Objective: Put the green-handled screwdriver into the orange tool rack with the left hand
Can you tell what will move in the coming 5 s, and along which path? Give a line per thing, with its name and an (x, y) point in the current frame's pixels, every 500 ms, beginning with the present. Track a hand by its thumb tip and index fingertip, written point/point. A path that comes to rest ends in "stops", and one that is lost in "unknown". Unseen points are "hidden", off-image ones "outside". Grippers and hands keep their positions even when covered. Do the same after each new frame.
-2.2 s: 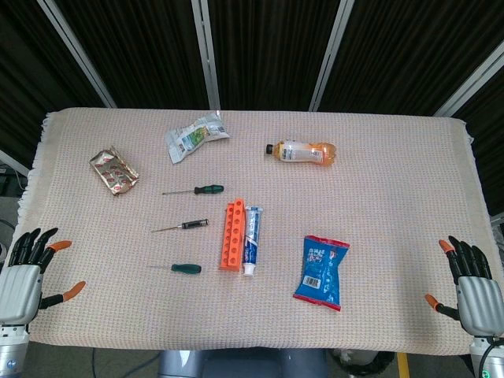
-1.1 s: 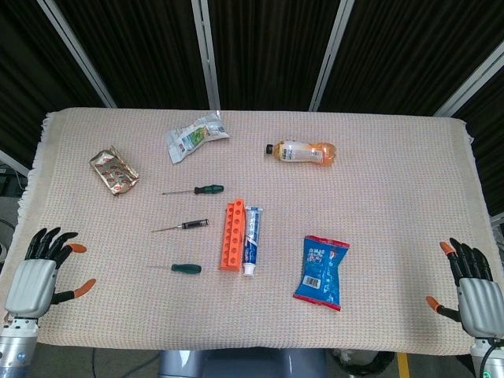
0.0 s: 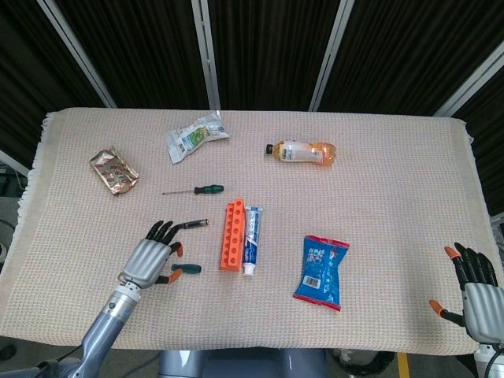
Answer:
green-handled screwdriver: (180, 269) (180, 269) (180, 269) (180, 269) (180, 269) (186, 255) (207, 232) (231, 211) (237, 205) (237, 207) (235, 209)
left hand: (181, 270)/(180, 256) (194, 275)/(193, 261) (194, 276)/(196, 262) (192, 275)/(197, 263) (193, 274)/(196, 265) (198, 260)/(202, 249) (214, 236)/(219, 222) (233, 215)/(238, 201) (238, 207)/(243, 195) (239, 209)/(243, 197) (236, 211)/(241, 201)
right hand: (430, 301)/(445, 247) (434, 301)/(451, 248) (438, 302)/(455, 249) (441, 302)/(459, 250) (443, 303)/(463, 251) (443, 304)/(464, 252) stops

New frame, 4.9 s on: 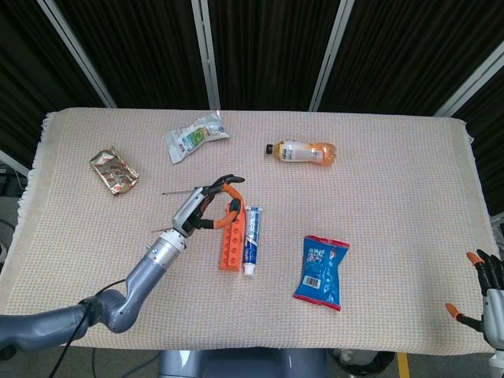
green-handled screwdriver: (235, 209) (235, 208) (239, 209) (238, 207) (241, 206) (241, 207) (239, 212) (237, 220) (234, 224) (233, 229) (232, 235)
orange tool rack: (232, 235) (232, 235) (232, 235) (232, 235) (232, 235) (232, 235) (232, 235) (232, 236) (231, 241) (230, 248) (230, 250)
left hand: (236, 212)/(241, 202) (236, 210)/(241, 200) (240, 210)/(245, 199) (239, 208)/(244, 197) (241, 207)/(246, 196) (243, 209)/(248, 197) (240, 214)/(245, 202) (237, 221)/(242, 210) (235, 226)/(239, 214) (234, 229)/(238, 218) (233, 234)/(238, 224)
right hand: (446, 304)/(467, 253) (446, 303)/(468, 253) (449, 303)/(471, 253) (450, 303)/(472, 253) (449, 303)/(472, 253) (450, 303)/(473, 254) (451, 304)/(473, 254) (451, 304)/(474, 254) (454, 305)/(477, 255) (457, 306)/(482, 257) (453, 304)/(476, 253)

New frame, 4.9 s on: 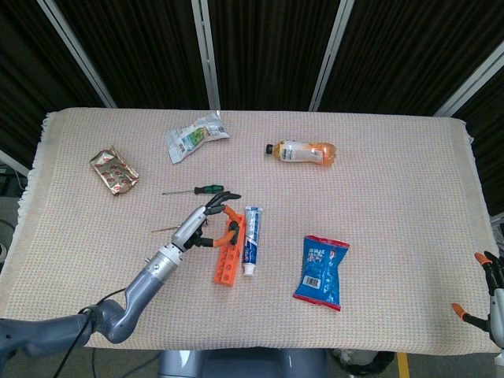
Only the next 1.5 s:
green-handled screwdriver: (233, 232) (230, 247) stops
left hand: (234, 232)/(238, 221) (231, 243)/(236, 234) (230, 244)/(237, 215) (216, 239)/(226, 203)

